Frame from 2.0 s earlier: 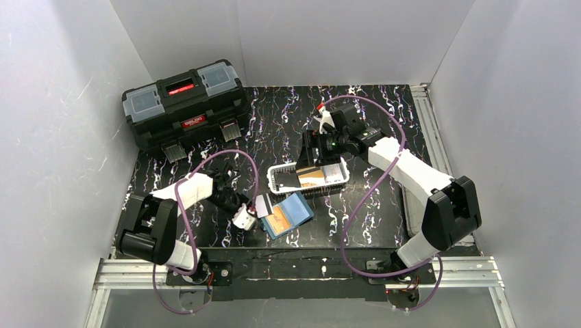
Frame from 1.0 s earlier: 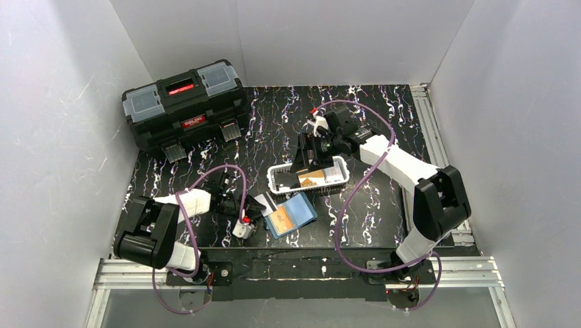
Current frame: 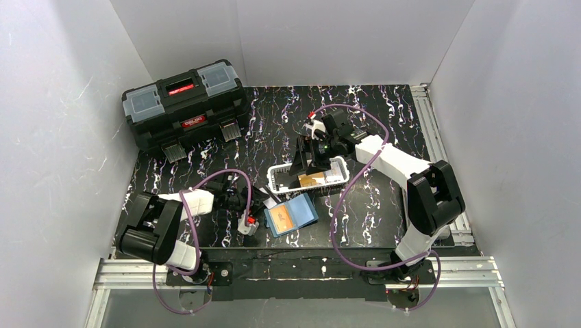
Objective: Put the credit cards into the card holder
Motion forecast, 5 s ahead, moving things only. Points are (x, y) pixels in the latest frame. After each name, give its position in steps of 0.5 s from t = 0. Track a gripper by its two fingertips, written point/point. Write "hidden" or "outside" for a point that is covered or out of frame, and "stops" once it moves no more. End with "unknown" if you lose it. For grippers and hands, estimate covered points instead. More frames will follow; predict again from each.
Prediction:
silver credit card with black stripe: (270, 198) (270, 198) (268, 196) (267, 190) (262, 183) (262, 183) (264, 168) (272, 137) (283, 136) (283, 127) (283, 120)
left gripper: (268, 199)/(267, 196) (269, 199)/(268, 195) (269, 198)/(267, 194) (267, 193)/(266, 190) (262, 187)/(261, 183) (263, 189)/(262, 185) (265, 173)/(264, 170) (266, 139)/(265, 136) (279, 137)/(278, 134) (281, 127)/(280, 124) (282, 119)/(281, 117)
right gripper: (290, 175)/(310, 172) (289, 176)/(308, 174) (289, 177)/(308, 175) (288, 177)/(307, 175) (286, 177)/(303, 171) (281, 163)/(293, 164) (278, 162)/(288, 164) (304, 133)/(314, 139) (331, 125)/(340, 133) (311, 128)/(317, 134) (294, 129)/(298, 134)

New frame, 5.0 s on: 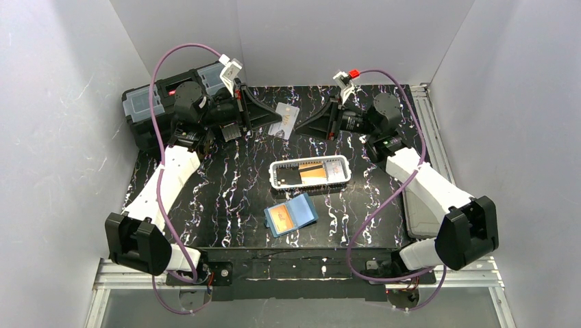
silver credit card with black stripe: (283, 121) (281, 118) (281, 119) (282, 120) (286, 121) (293, 144) (300, 183) (308, 194) (314, 194) (313, 198) (309, 200)
left gripper: (282, 120)/(281, 117) (280, 117)/(279, 114) (280, 118)/(279, 115) (281, 119)/(280, 116) (281, 125)/(280, 118) (279, 163)/(281, 145) (273, 208)/(278, 190) (270, 213)/(272, 204) (271, 215)/(273, 207) stops
right gripper: (294, 130)/(298, 134) (291, 123)/(292, 130) (289, 123)/(290, 128) (288, 123)/(289, 126) (291, 123)/(291, 125) (297, 145)/(298, 148) (302, 182)/(305, 185) (310, 193)/(313, 195) (316, 193)/(319, 195) (315, 198)/(317, 200) (310, 201)/(313, 203)

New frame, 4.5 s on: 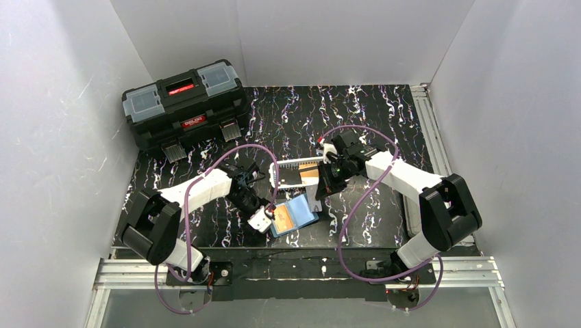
silver credit card with black stripe: (313, 198) (309, 200) (305, 203) (302, 205) (299, 205) (297, 205) (296, 205) (296, 205) (295, 206) stops
right gripper: (315, 198)/(318, 199) (311, 201)/(313, 202) (306, 204)/(309, 205) (303, 206)/(305, 207) (300, 205)/(303, 207) (298, 205)/(301, 207) (298, 204)/(301, 206) (299, 204)/(301, 206) (297, 205)/(300, 206) stops

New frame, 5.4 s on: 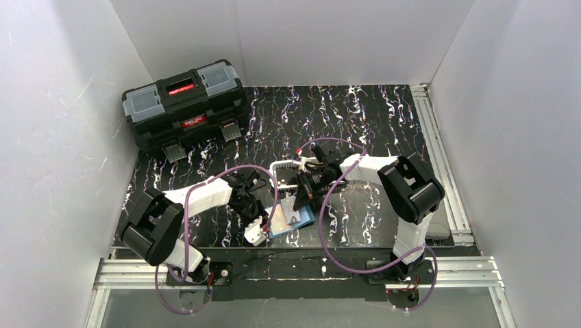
right gripper: (293, 208)/(296, 210) (295, 213)/(297, 215) (295, 217)/(298, 219) (295, 217)/(298, 219) (297, 216)/(299, 218) (296, 216)/(298, 217) (294, 216)/(297, 217) (294, 216)/(297, 217) (292, 216)/(295, 217) (290, 217)/(293, 217) (287, 218)/(292, 217)

